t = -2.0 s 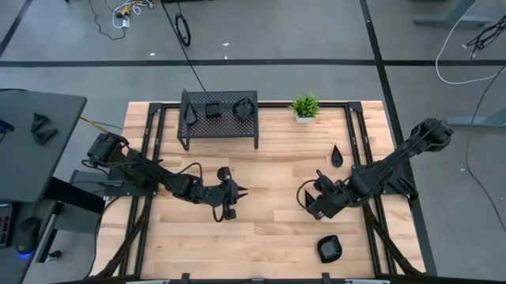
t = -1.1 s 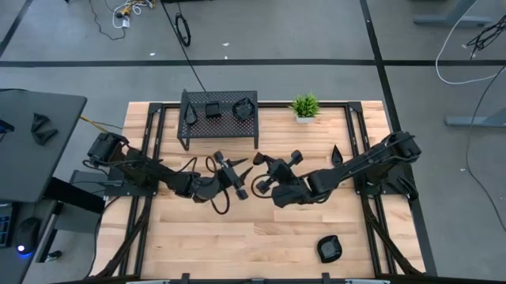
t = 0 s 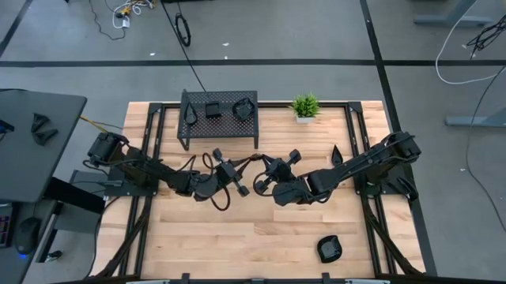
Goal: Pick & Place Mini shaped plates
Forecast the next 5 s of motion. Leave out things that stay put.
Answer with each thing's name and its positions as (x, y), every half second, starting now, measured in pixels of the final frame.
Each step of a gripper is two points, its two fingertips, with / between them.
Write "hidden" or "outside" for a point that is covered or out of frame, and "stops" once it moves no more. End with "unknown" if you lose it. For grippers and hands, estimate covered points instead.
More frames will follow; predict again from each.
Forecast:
black teardrop plate: (255, 157) (247, 155) (238, 154) (226, 142) (211, 124) (197, 106) (191, 110) stops
robot's left gripper: (251, 159)/(251, 160) (251, 159)/(251, 159) (244, 159)/(244, 159) (199, 117)/(199, 117) (190, 97)/(190, 97) (193, 108)/(193, 108) (184, 115)/(185, 115) (182, 116)/(183, 116) (182, 116)/(183, 116) (184, 115)/(185, 115) (184, 117)/(189, 117)
robot's right gripper: (261, 156)/(262, 155) (259, 160)/(264, 155) (265, 175)/(269, 168) (275, 176)/(279, 170) (275, 175)/(279, 170) stops

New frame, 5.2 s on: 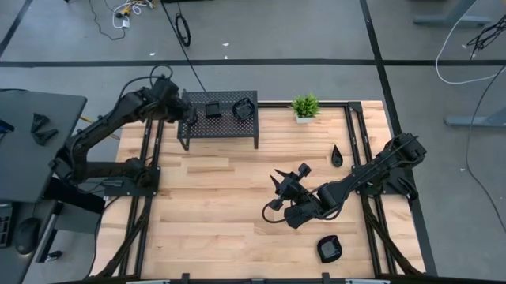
black rounded square plate: (329, 248) (329, 248) (329, 248) (329, 248) (329, 248) (329, 248) (329, 248) (329, 248) (329, 248) (328, 248) (322, 237)
robot's left gripper: (185, 117)/(189, 118) (197, 116)/(198, 116) (198, 116)/(198, 116) (198, 116)/(198, 117) (209, 138)/(210, 139) (234, 169)/(234, 170) (259, 194)/(259, 195) (259, 190)/(260, 190) stops
robot's right gripper: (271, 175)/(275, 170) (270, 175)/(274, 170) (270, 175)/(274, 170) (270, 177)/(274, 172) (297, 177)/(300, 171) (322, 197)/(324, 192) (320, 260)/(317, 254) (338, 267)/(335, 259) (336, 269)/(329, 259) (334, 265)/(328, 257) (331, 250)/(327, 246)

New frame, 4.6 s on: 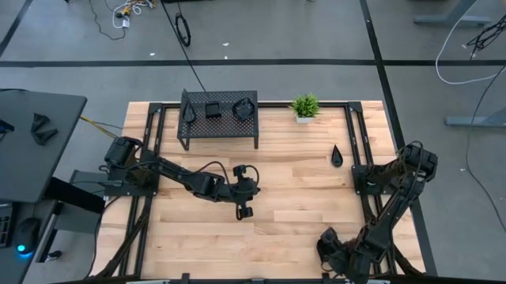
black rounded square plate: (328, 248) (321, 234) (314, 222) (307, 220) (305, 220) (299, 215) (290, 207) (279, 199) (267, 192) stops
robot's left gripper: (259, 189)/(260, 190) (259, 189)/(260, 190) (259, 189)/(260, 190) (259, 189)/(260, 190) (259, 189)/(260, 190) (260, 189)/(260, 190) (262, 193)/(262, 194) (270, 212)/(267, 218) (267, 200)/(264, 205) (266, 203)/(265, 205) (266, 205)/(266, 205)
robot's right gripper: (334, 263)/(328, 256) (329, 247)/(326, 244) (319, 234)/(319, 234) (312, 231)/(312, 230) (309, 233)/(308, 229) (309, 234)/(306, 229) (303, 230)/(303, 230) (281, 210)/(281, 210) (272, 204)/(272, 204) (272, 203)/(272, 203) (275, 213)/(273, 208)

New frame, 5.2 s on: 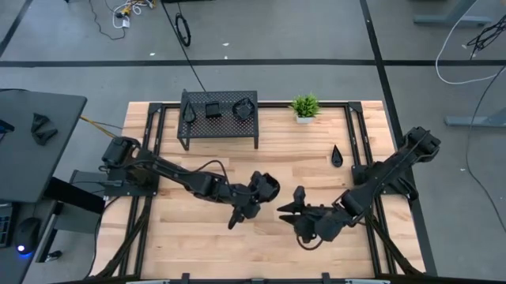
black rounded square plate: (267, 188) (253, 122) (244, 107) stops
black teardrop plate: (337, 157) (337, 157) (337, 157) (337, 157) (337, 157) (337, 157) (337, 157) (336, 158) (335, 159) (333, 160) (319, 164)
robot's left gripper: (267, 200)/(267, 200) (256, 133)/(256, 134) (248, 114)/(248, 115) (247, 118)/(246, 121) (244, 109)/(242, 119) (239, 119)/(239, 127) (253, 184)/(252, 187) (248, 191)/(248, 193) stops
robot's right gripper: (278, 216)/(277, 209) (279, 218)/(278, 213) (277, 215)/(276, 212) (276, 215)/(276, 212) (276, 215)/(276, 212) (276, 215)/(276, 211) (298, 184)/(300, 181) (330, 159)/(335, 156) (329, 163)/(336, 160) (322, 165)/(327, 163) (292, 172)/(295, 171)

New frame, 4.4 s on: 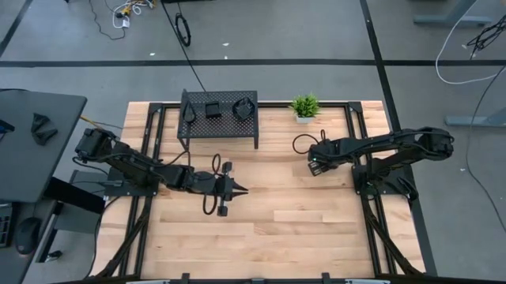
black teardrop plate: (334, 159) (321, 163) (307, 167) (301, 170) (302, 169) (293, 167) (277, 164) (262, 162) stops
robot's left gripper: (248, 191)/(248, 193) (248, 191)/(248, 193) (248, 190)/(248, 192) (248, 190)/(248, 192) (248, 190)/(248, 192) (250, 189)/(249, 191) (252, 168)/(254, 177) (253, 155)/(257, 162) (256, 159)/(258, 163) (256, 155)/(261, 163) (257, 156)/(259, 159)
robot's right gripper: (323, 165)/(329, 162) (293, 171)/(296, 170) (293, 171)/(297, 168) (307, 168)/(312, 166) (306, 169)/(309, 168) (291, 166)/(291, 165) (280, 157)/(280, 157) (267, 159)/(267, 159) stops

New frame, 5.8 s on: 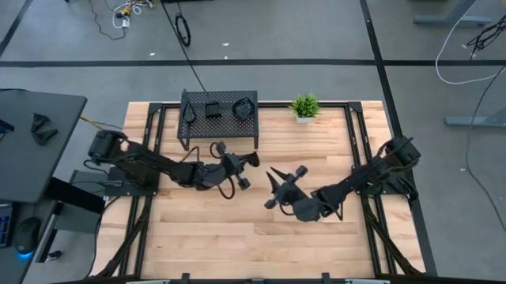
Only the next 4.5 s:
black teardrop plate: (254, 160) (215, 129) (192, 111) (191, 114) stops
robot's left gripper: (252, 154)/(253, 155) (210, 124)/(211, 124) (185, 107)/(185, 107) (187, 110)/(187, 110) (185, 110)/(189, 111) (183, 107)/(186, 108) (192, 116)/(193, 116) (193, 117)/(194, 117) (194, 117)/(194, 117) (189, 115)/(189, 115)

